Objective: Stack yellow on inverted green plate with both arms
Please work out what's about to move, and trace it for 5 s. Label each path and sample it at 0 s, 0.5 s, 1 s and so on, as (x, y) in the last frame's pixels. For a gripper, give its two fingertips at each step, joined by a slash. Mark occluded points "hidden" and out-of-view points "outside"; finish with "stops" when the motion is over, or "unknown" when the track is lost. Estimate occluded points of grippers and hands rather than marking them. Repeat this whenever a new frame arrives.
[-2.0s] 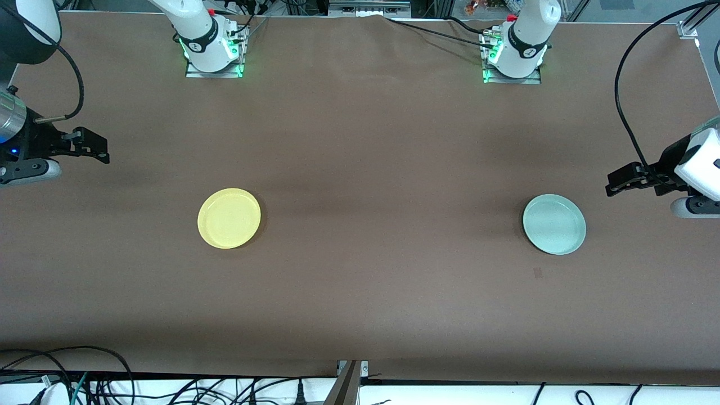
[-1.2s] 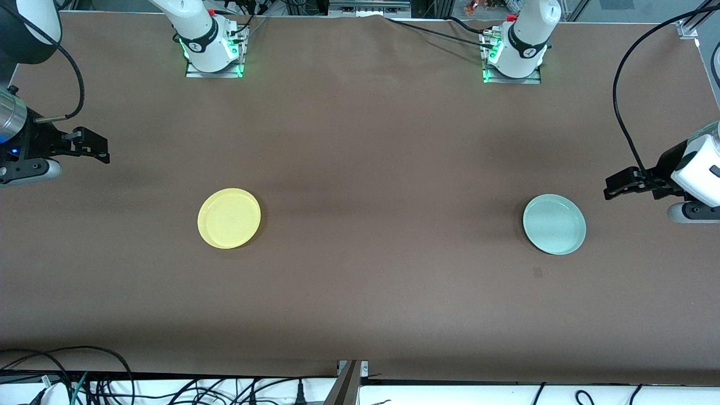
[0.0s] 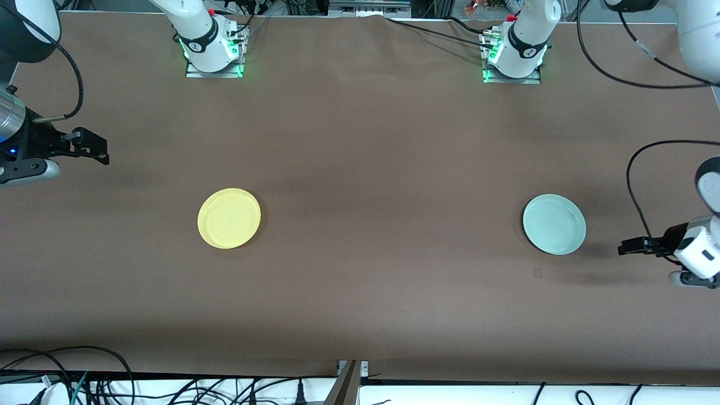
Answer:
pale green plate: (555, 224) (555, 224) (555, 224) (555, 224) (555, 224) (553, 224) (549, 224) (540, 224) (505, 222) (470, 221) (438, 215)
robot's left gripper: (620, 251)/(655, 253) (587, 244)/(615, 246) (579, 228)/(606, 229) (571, 217)/(595, 218) (568, 214)/(587, 215) (572, 214)/(587, 215) (576, 216)/(578, 216) (573, 226)/(574, 227) (549, 239)/(550, 239) (495, 217)/(496, 217) (449, 199)/(449, 198)

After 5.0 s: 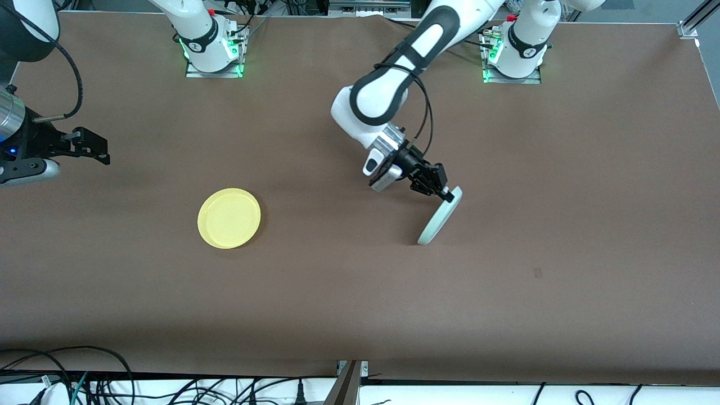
pale green plate: (440, 216) (414, 207) (402, 206) (391, 201) (374, 198) (361, 202) (350, 208) (350, 212) (359, 213) (378, 210) (380, 208)
robot's left gripper: (452, 200)/(452, 200) (425, 189)/(425, 188) (411, 187)/(411, 186) (398, 185)/(402, 183) (366, 182)/(388, 176) (337, 191)/(367, 188) (319, 208)/(350, 206) (325, 221)/(354, 217) (335, 222)/(364, 217) (342, 221)/(372, 213) (345, 229)/(374, 220)

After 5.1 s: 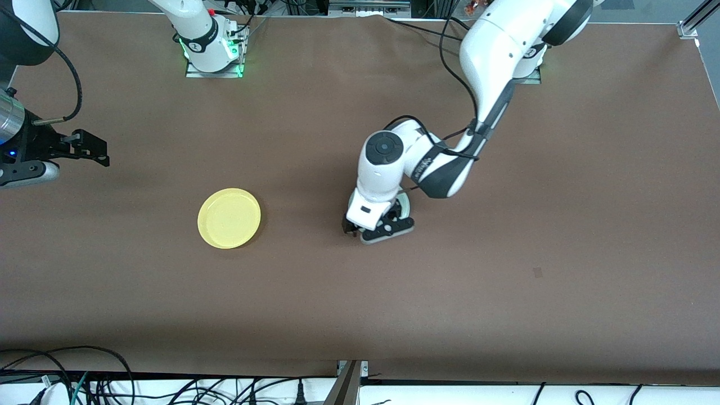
yellow plate: (229, 218) (229, 218) (229, 218) (229, 218) (229, 218) (229, 218) (229, 218) (229, 218) (228, 218) (233, 218) (251, 216)
robot's left gripper: (354, 232)/(384, 223) (427, 254)/(462, 248) (490, 262)/(529, 259) (554, 212)/(598, 209) (575, 179)/(618, 180) (598, 179)/(641, 178) (606, 168)/(650, 166) (602, 170)/(646, 168) (606, 170)/(650, 168) (599, 169)/(643, 168) (603, 163)/(648, 161)
robot's right gripper: (60, 170)/(105, 162) (69, 173)/(112, 165) (88, 184)/(128, 176) (122, 206)/(157, 199) (157, 218)/(188, 213) (173, 215)/(201, 211) (180, 215)/(204, 212) (189, 216)/(202, 215) (193, 216)/(200, 215) (197, 216)/(198, 216) (212, 219)/(213, 219)

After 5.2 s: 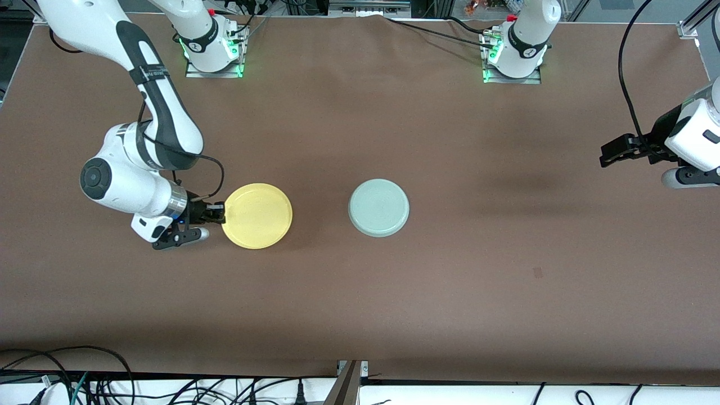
yellow plate: (257, 216) (324, 211) (377, 208) stops
robot's right gripper: (223, 220)/(224, 220) (293, 210)/(294, 210) (353, 203)/(354, 203) (350, 202)/(350, 202) (345, 197)/(346, 197) (346, 198)/(347, 198) (346, 199)/(349, 199) (334, 201)/(356, 203) (262, 215)/(292, 224) (180, 154)/(215, 163) (115, 111)/(154, 116)

